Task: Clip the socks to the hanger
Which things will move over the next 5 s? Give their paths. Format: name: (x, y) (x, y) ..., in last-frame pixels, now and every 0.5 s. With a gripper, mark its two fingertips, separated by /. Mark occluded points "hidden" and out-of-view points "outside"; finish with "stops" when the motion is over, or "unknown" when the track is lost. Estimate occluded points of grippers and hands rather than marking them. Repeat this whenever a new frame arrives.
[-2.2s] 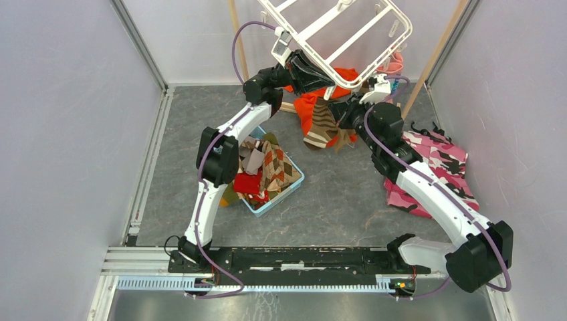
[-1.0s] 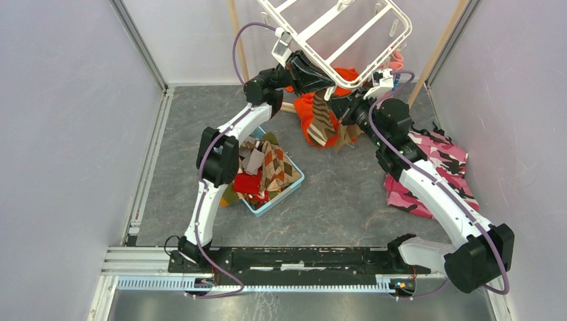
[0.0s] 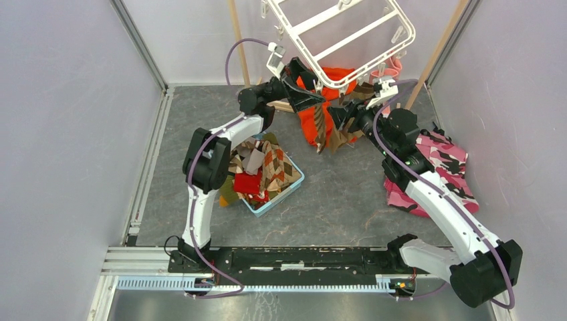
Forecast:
brown striped sock: (320, 122) (316, 117) (313, 113) (313, 113) (313, 112) (314, 113) (315, 114) (322, 117) (340, 121) (337, 121) (324, 121)
plain brown sock: (339, 122) (336, 121) (333, 119) (333, 119) (333, 119) (337, 119) (343, 118) (357, 118) (369, 113) (364, 114) (347, 123)
plain brown sock: (356, 113) (356, 113) (354, 112) (353, 112) (353, 112) (355, 111) (357, 109) (368, 109) (383, 104) (382, 103) (362, 108)
pink patterned sock: (379, 105) (379, 104) (377, 104) (377, 103) (378, 103) (379, 103) (379, 103) (382, 100) (387, 95) (384, 96) (377, 101)
robot's left gripper: (330, 82)/(325, 97) (301, 87)/(303, 103) (274, 121)/(285, 135) (254, 149)/(269, 159) (245, 155)/(261, 162) (245, 157)/(259, 165) (247, 156)/(260, 168) (250, 158)/(262, 172) (252, 159)/(264, 173) (255, 160)/(266, 174) (256, 161)/(266, 175)
robot's right gripper: (329, 106)/(344, 102) (331, 148)/(344, 124) (333, 181)/(337, 153) (333, 174)/(341, 149) (325, 154)/(338, 137) (326, 135)/(339, 128) (348, 122)/(349, 122) (380, 106)/(380, 106) (398, 91)/(399, 91) (406, 77)/(408, 77) (382, 101)/(404, 89)

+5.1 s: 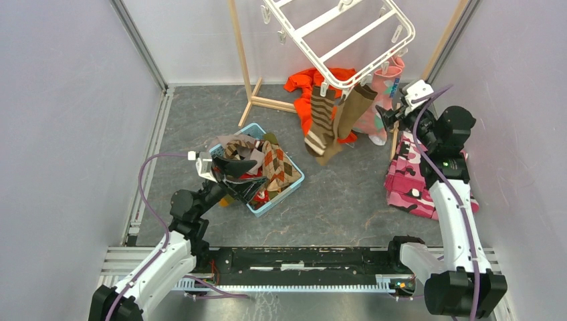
white clip hanger: (340, 32) (343, 31) (346, 30) (346, 30) (345, 31) (342, 31) (338, 30) (339, 31) (336, 26) (333, 22) (333, 22)
brown striped sock: (321, 121) (307, 115) (291, 109) (289, 110) (291, 112) (302, 113) (319, 115) (324, 116) (348, 112) (375, 109) (378, 106)
plain brown sock: (342, 126) (326, 123) (308, 119) (307, 118) (313, 119) (323, 120) (339, 120) (347, 120) (364, 111) hidden hidden
plain brown sock: (356, 109) (345, 112) (333, 116) (333, 117) (338, 116) (346, 115) (357, 111) (361, 111) (373, 105) hidden hidden
pink patterned sock: (375, 102) (369, 105) (363, 108) (363, 109) (366, 108) (370, 106) (377, 104) (378, 104) (381, 87) (374, 80) (365, 83)
pink patterned sock: (386, 100) (383, 105) (378, 111) (379, 110) (383, 106) (385, 102) (386, 98) (386, 97) (386, 78) (380, 60) (372, 61)
robot's left gripper: (256, 161)/(266, 175) (256, 160)/(266, 175) (256, 159)/(266, 174) (255, 160)/(265, 175) (256, 160)/(265, 175) (256, 158)/(265, 173) (262, 156)/(271, 170) (263, 156)/(271, 170) stops
robot's right gripper: (378, 105)/(400, 89) (345, 104)/(360, 77) (345, 90)/(359, 70) (387, 80)/(390, 77) (389, 69)/(393, 66) (403, 67)/(422, 56) (336, 82)/(352, 51) (328, 78)/(341, 60) (349, 73)/(356, 66) (392, 65)/(400, 58) (404, 56)/(419, 46)

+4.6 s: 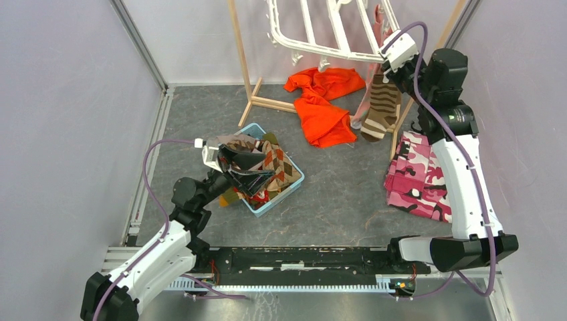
brown striped sock: (380, 108) (377, 106) (367, 107) (347, 113) (333, 115) (327, 114) (329, 115) (334, 117) (339, 119) (344, 117) (345, 117)
brown striped sock: (239, 155) (239, 155) (239, 155) (239, 155) (239, 155) hidden hidden hidden hidden hidden (305, 167)
plain brown sock: hidden hidden hidden (361, 118) (356, 116) (347, 117) (348, 117) (354, 117) (360, 116) (364, 114) (364, 115)
pink patterned sock: (369, 83) (365, 83) (368, 83) (381, 85) (385, 90) (381, 94) (381, 92) (382, 89) (384, 85) (383, 83) (382, 81)
pink patterned sock: (377, 59) (371, 61) (374, 66) (385, 74) (390, 82) (389, 86) (389, 85) (389, 80) (389, 75) (387, 73) (385, 71)
robot's left gripper: (266, 155)/(274, 170) (267, 155)/(275, 170) (268, 155)/(277, 170) (268, 155)/(277, 169) (270, 155)/(279, 169) (270, 139)/(284, 149) (232, 136)/(251, 137) (225, 147)/(240, 152) (232, 145)/(232, 145) (243, 129)/(243, 129) (296, 151)/(296, 151)
robot's right gripper: (393, 64)/(402, 58) (404, 56)/(418, 46) (399, 64)/(419, 49) (392, 74)/(416, 54) (370, 109)/(387, 84) (354, 161)/(362, 140) (352, 166)/(359, 145) (352, 166)/(359, 146) (352, 168)/(359, 147) (366, 161)/(379, 140) (352, 176)/(358, 153)

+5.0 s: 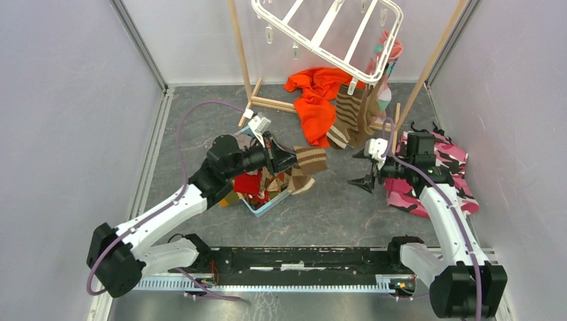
brown striped sock: (306, 168) (318, 176) (328, 182) (327, 185) (325, 188) (329, 194) (329, 194) (329, 193) (327, 185) (325, 174) (325, 161)
robot's left gripper: (303, 156)/(303, 156) (324, 169)/(324, 169) (329, 175)/(329, 175) (331, 177)/(331, 177) (321, 184)/(322, 186) (291, 164)/(301, 187) (313, 176)/(317, 204) (331, 174)/(333, 185) (330, 176)/(330, 176) (321, 154)/(321, 154) (321, 144)/(321, 144)
robot's right gripper: (347, 181)/(352, 156) (342, 190)/(343, 163) (336, 183)/(337, 156) (334, 169)/(334, 164) (333, 171)/(333, 171) (334, 173)/(334, 173) (334, 174)/(334, 174) (334, 175)/(334, 175) (334, 190)/(333, 163) (330, 167)/(328, 135) (324, 158)/(323, 130)

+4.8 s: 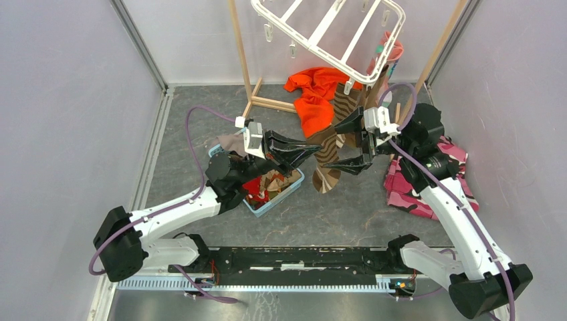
brown striped sock: (326, 160) (324, 163) (324, 165) (327, 162) (329, 165) (330, 169) (330, 171) (330, 172) (330, 173) (330, 171) (323, 155)
pink patterned sock: (387, 73) (387, 73) (387, 73) (387, 73) (387, 73) (387, 73) (387, 73) (387, 73) (387, 73) (383, 69) (379, 64)
robot's left gripper: (321, 145)/(321, 145) (320, 143)/(320, 143) (319, 144)/(319, 144) (269, 100)/(284, 119) (279, 65)/(288, 86) (280, 50)/(289, 72) (289, 41)/(294, 60) (295, 36)/(300, 53) (298, 35)/(302, 51) (302, 42)/(302, 45) (302, 47)/(303, 49)
robot's right gripper: (323, 162)/(322, 132) (324, 152)/(324, 129) (323, 139)/(323, 137) (327, 139)/(327, 139) (327, 145)/(327, 145) (326, 150)/(326, 150) (326, 153)/(326, 153) (326, 154)/(326, 154) (326, 154)/(326, 154) (326, 153)/(326, 153) (321, 132)/(321, 132)

